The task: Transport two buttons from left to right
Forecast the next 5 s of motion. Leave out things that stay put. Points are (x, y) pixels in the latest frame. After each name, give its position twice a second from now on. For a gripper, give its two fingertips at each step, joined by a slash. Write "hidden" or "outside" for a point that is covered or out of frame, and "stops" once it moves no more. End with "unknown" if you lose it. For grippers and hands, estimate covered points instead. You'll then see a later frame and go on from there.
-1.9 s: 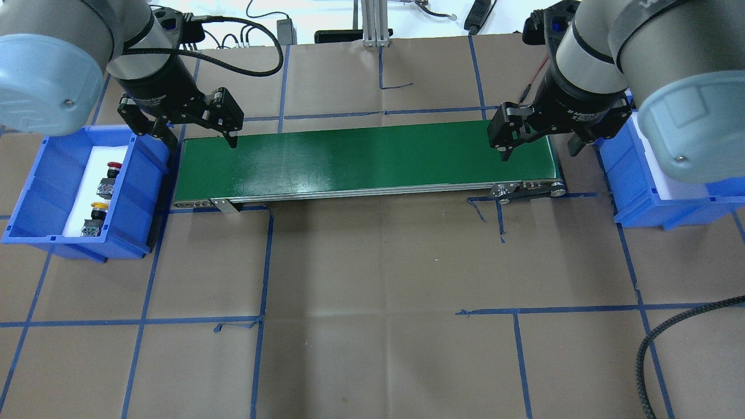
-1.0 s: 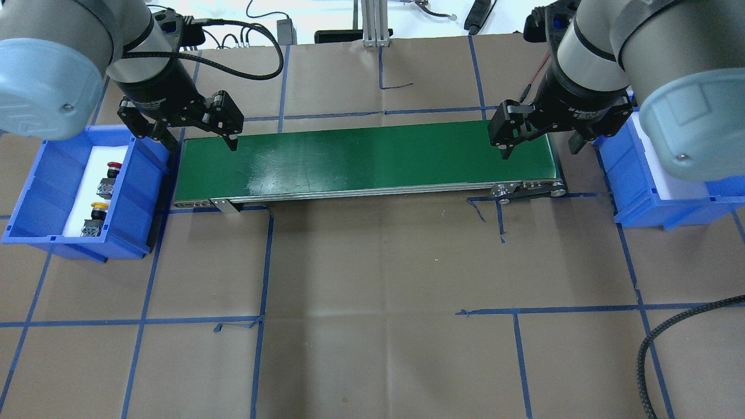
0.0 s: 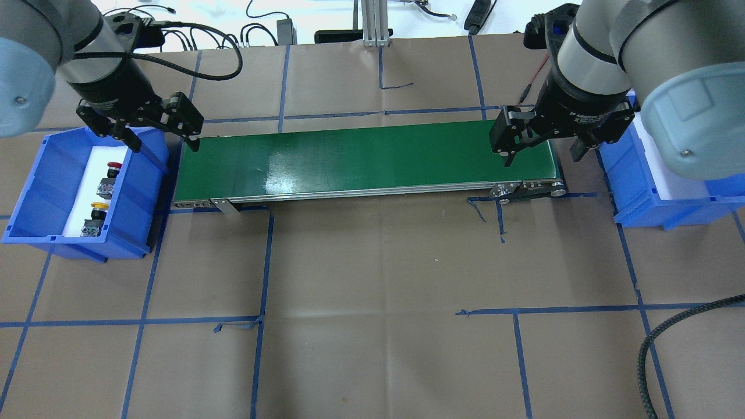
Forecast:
yellow-capped push button: (95, 219) (95, 219) (95, 219) (95, 219) (95, 219) (95, 219) (95, 219) (90, 216) (80, 210) (69, 203) (61, 178)
robot's left gripper: (140, 149)/(194, 147) (48, 164)/(97, 165) (10, 180)/(58, 179) (26, 181)/(72, 180) (54, 196)/(97, 195) (68, 210)/(109, 208) (77, 214)/(116, 213) (80, 217)/(117, 215) (93, 217)/(109, 216) (72, 199)/(87, 198) (52, 172)/(67, 172)

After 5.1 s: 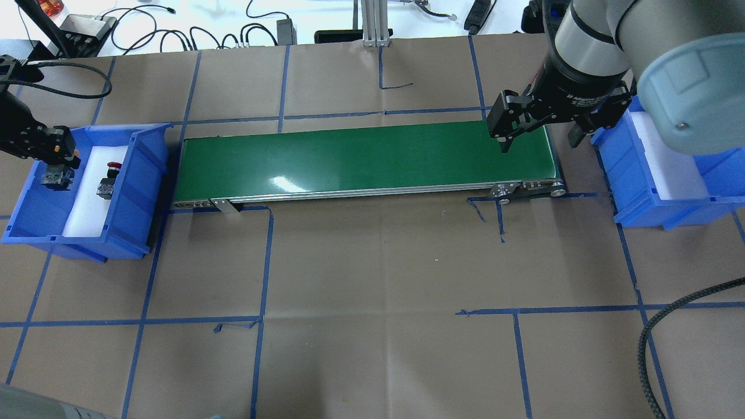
yellow-capped push button: (59, 171) (144, 147) (212, 153) (225, 160) (234, 161) (243, 160) (254, 159) (265, 159) (276, 158) (287, 158) (297, 157)
robot's left gripper: (62, 165)/(77, 165) (141, 140)/(157, 138) (206, 148)/(221, 146) (222, 159)/(236, 157) (210, 149)/(238, 146) (187, 121)/(230, 115) (158, 107)/(206, 101) (98, 112)/(146, 109) (37, 136)/(81, 135) (47, 153)/(88, 153) (71, 169)/(110, 169)

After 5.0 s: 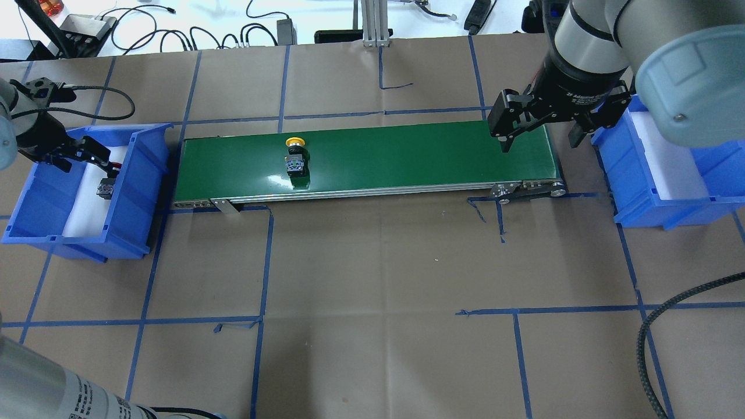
yellow-capped push button: (297, 157) (307, 157) (317, 156) (327, 155) (338, 154) (349, 154) (359, 153) (370, 152) (380, 151) (391, 151) (401, 150)
red-capped push button: (109, 180) (109, 180) (109, 180) (103, 174) (78, 155) (61, 131) (89, 126) (144, 132) (189, 143) (199, 154) (204, 159)
robot's left gripper: (70, 168)/(109, 168) (91, 182)/(128, 182) (95, 183)/(128, 183) (102, 178)/(117, 178) (77, 157)/(94, 157) (44, 130)/(62, 130) (86, 112)/(104, 114) (153, 116)/(171, 117) (185, 143)/(203, 144) (195, 154)/(212, 155) (197, 157)/(213, 158)

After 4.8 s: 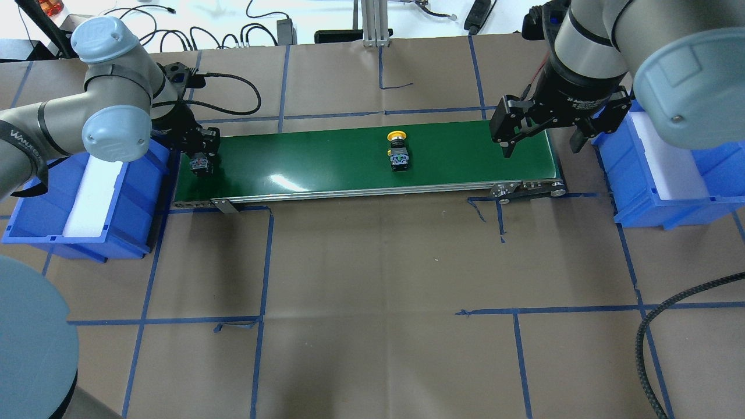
yellow-capped push button: (398, 150) (408, 149) (419, 149) (427, 148) (437, 147) (447, 147) (458, 147) (468, 146) (478, 146) (499, 138) (557, 118)
red-capped push button: (201, 158) (210, 159) (220, 158) (228, 158) (238, 158) (247, 158) (257, 157) (268, 157) (278, 156) (288, 155) (297, 154)
robot's left gripper: (197, 157)/(213, 158) (190, 153)/(218, 155) (169, 128)/(211, 129) (162, 107)/(211, 106) (173, 128)/(226, 125) (172, 154)/(226, 150) stops
robot's right gripper: (509, 152)/(571, 147) (510, 151)/(572, 146) (509, 150)/(571, 146) (504, 134)/(561, 130) (489, 113)/(538, 109) (478, 115)/(524, 113) (469, 124)/(512, 123) (461, 131)/(503, 132) (461, 143)/(502, 143) (475, 148)/(495, 148) (533, 117)/(554, 117)

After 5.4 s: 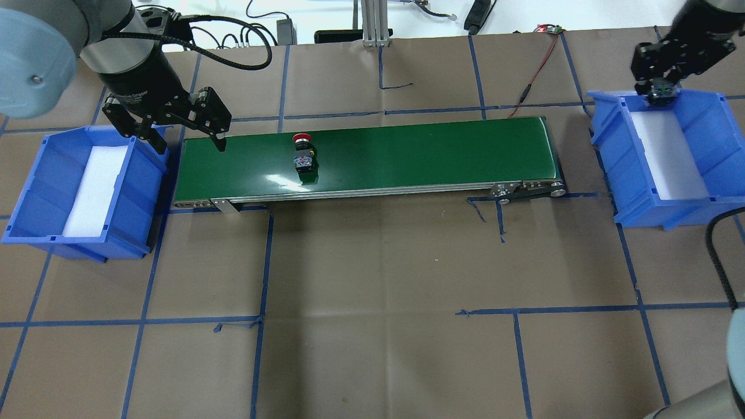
yellow-capped push button: (660, 85) (701, 125) (685, 161) (670, 181) stops
red-capped push button: (304, 154) (313, 153) (321, 152) (330, 152) (339, 151) (347, 151) (357, 150) (367, 149) (379, 149) (389, 147) (399, 147)
robot's right gripper: (640, 90)/(664, 87) (690, 126)/(710, 123) (671, 164)/(690, 161) (655, 188)/(674, 186) (652, 185)/(686, 181) (678, 144)/(725, 139) (667, 101)/(722, 98) (558, 98)/(613, 99) (490, 117)/(544, 118) stops

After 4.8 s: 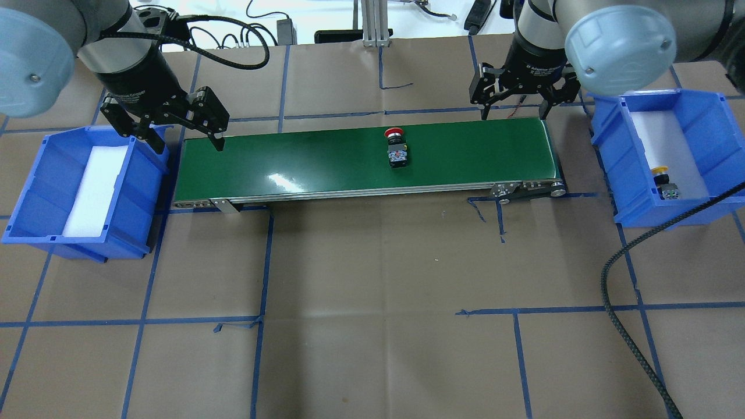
red-capped push button: (396, 147) (407, 146) (417, 145) (428, 145) (439, 144) (450, 144) (461, 143) (477, 136) (549, 108) (657, 85) (676, 106)
robot's right gripper: (487, 115)/(541, 115) (488, 112)/(542, 112) (485, 120)/(537, 120) (474, 123)/(521, 124) (457, 121)/(501, 123) (445, 127)/(487, 130) (446, 145)/(486, 147) (463, 153)/(483, 154) (530, 113)/(551, 112) (662, 97)/(685, 94) (673, 119)/(693, 115)

